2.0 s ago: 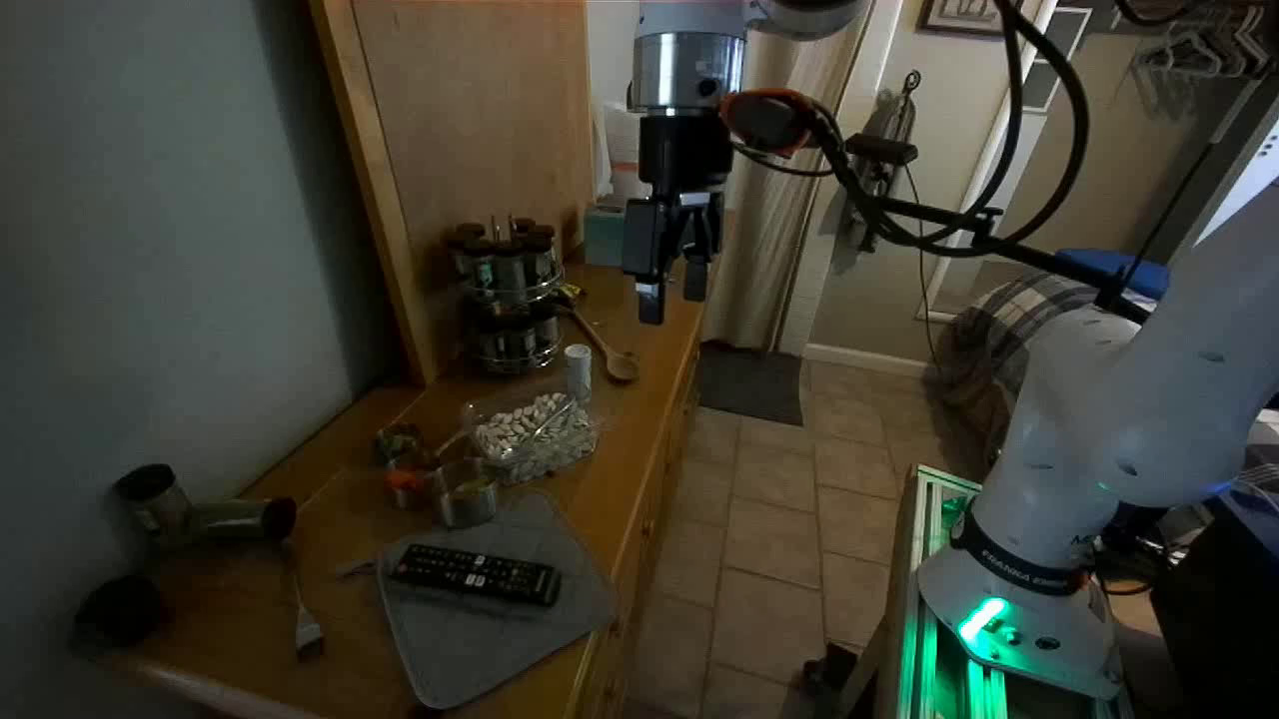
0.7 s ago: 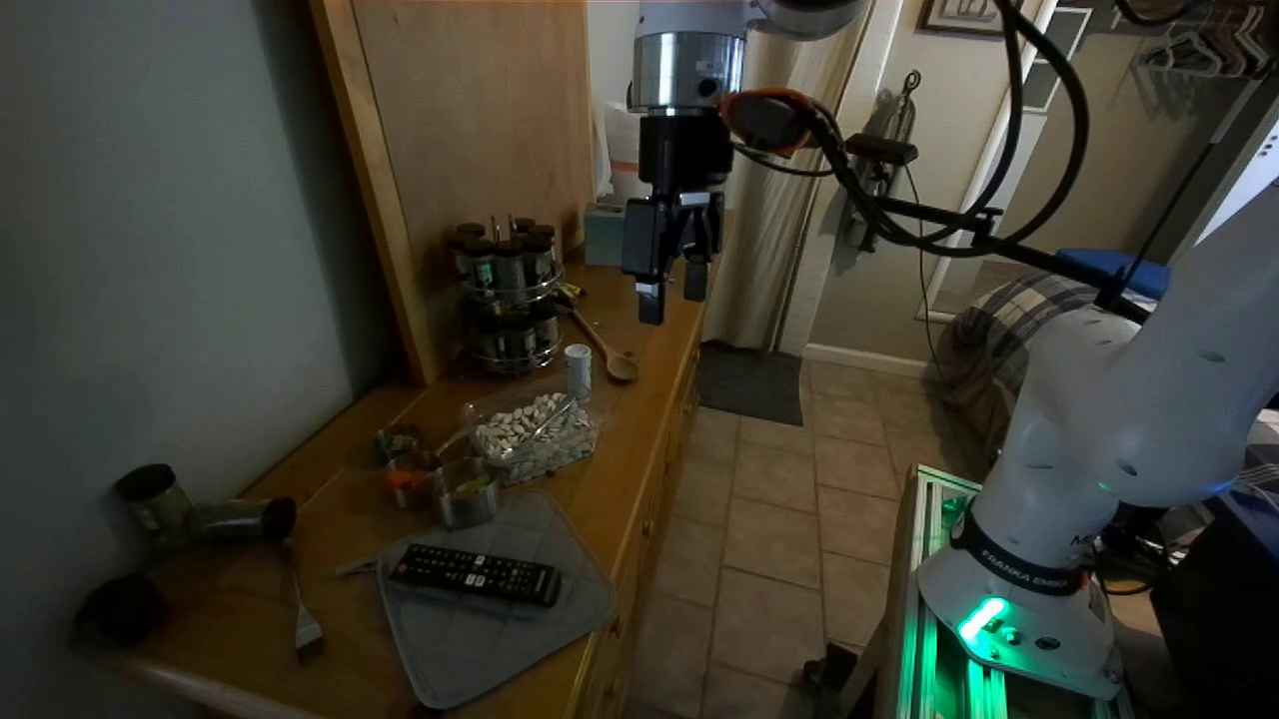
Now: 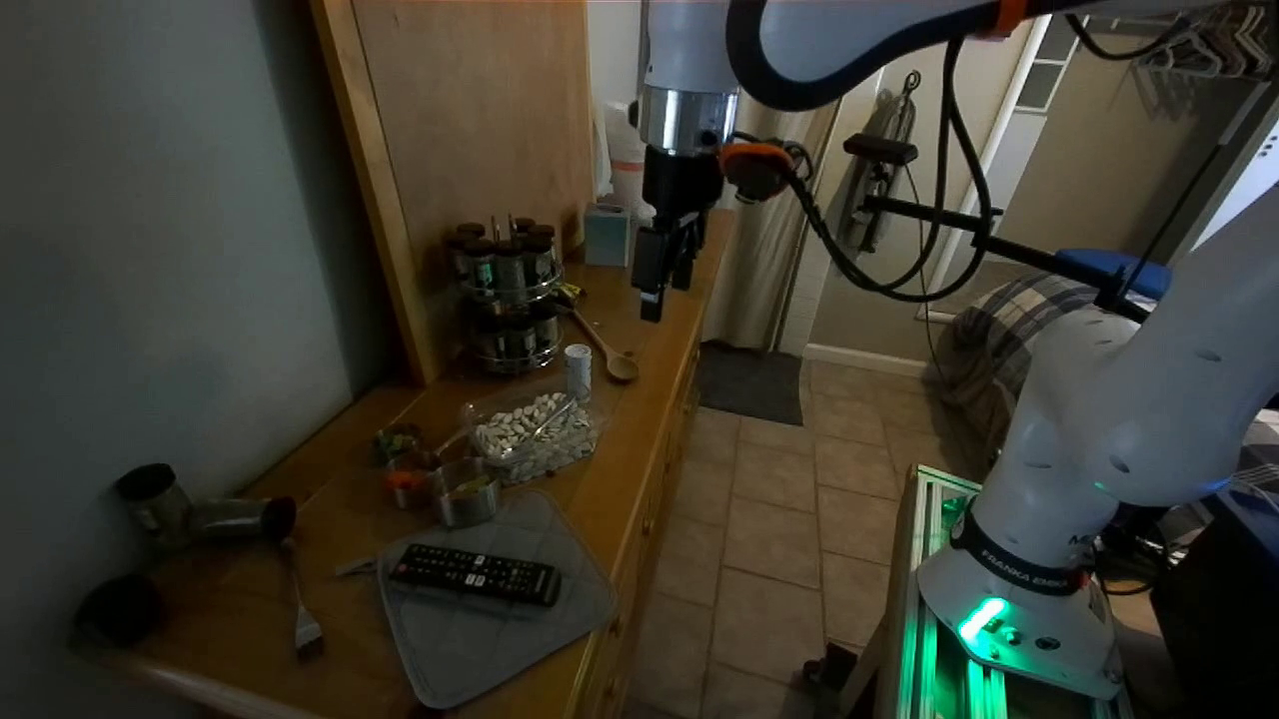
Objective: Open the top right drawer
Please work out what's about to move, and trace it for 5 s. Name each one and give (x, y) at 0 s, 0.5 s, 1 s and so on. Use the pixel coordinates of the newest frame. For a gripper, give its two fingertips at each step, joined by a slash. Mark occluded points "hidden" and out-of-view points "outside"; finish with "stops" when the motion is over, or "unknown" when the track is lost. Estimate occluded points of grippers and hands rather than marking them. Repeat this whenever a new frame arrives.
gripper: (680, 287)/(652, 317) (715, 295)/(694, 327) (743, 305)/(722, 333) (741, 306)/(720, 334) (745, 312)/(731, 336) (753, 320)/(753, 344) (749, 332)/(746, 357) (721, 341)/(715, 364) stops

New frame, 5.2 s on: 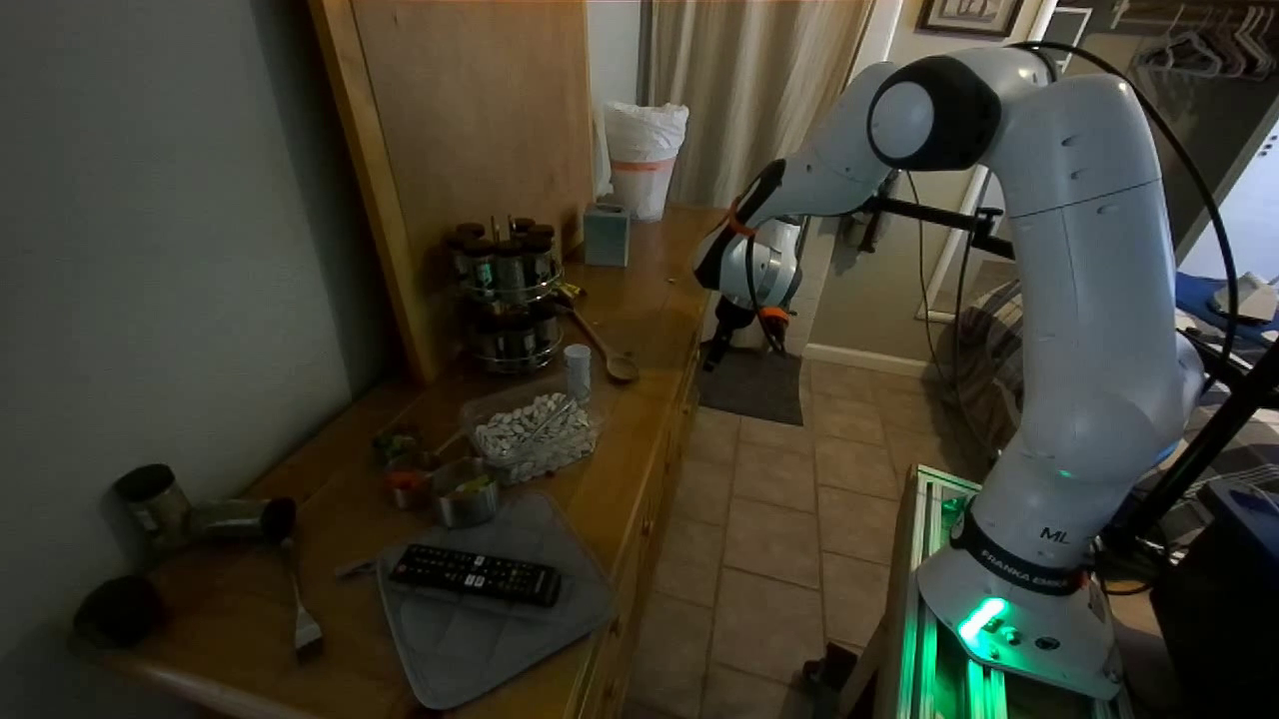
wooden drawer: (677, 395) (677, 395) (677, 395) (677, 395) (677, 395) (677, 395) (677, 395) (682, 397) (687, 399) (696, 400) (708, 402)
gripper: (716, 348)/(709, 370) (715, 359)/(709, 381) (714, 364)/(708, 386) (706, 367)/(700, 388) (693, 373)/(687, 393) (685, 376)/(679, 394) (680, 382)/(676, 392) (685, 382)/(681, 393) (709, 387)/(706, 398) (741, 392)/(739, 404) (764, 397)/(763, 408)

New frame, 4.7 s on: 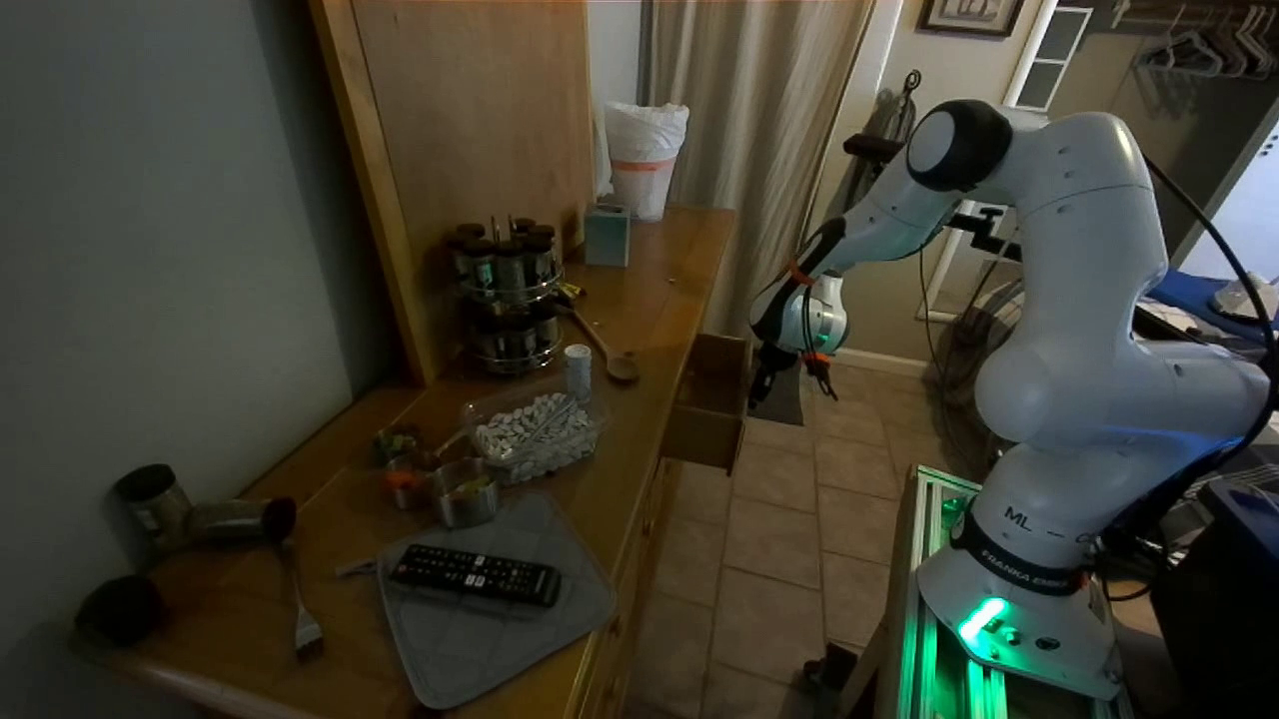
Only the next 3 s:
gripper: (754, 395)/(752, 406) (771, 398)/(770, 410) (775, 398)/(773, 410) (805, 350)/(801, 373) (816, 312)/(813, 335) (792, 320)/(789, 339) (761, 309)/(752, 326)

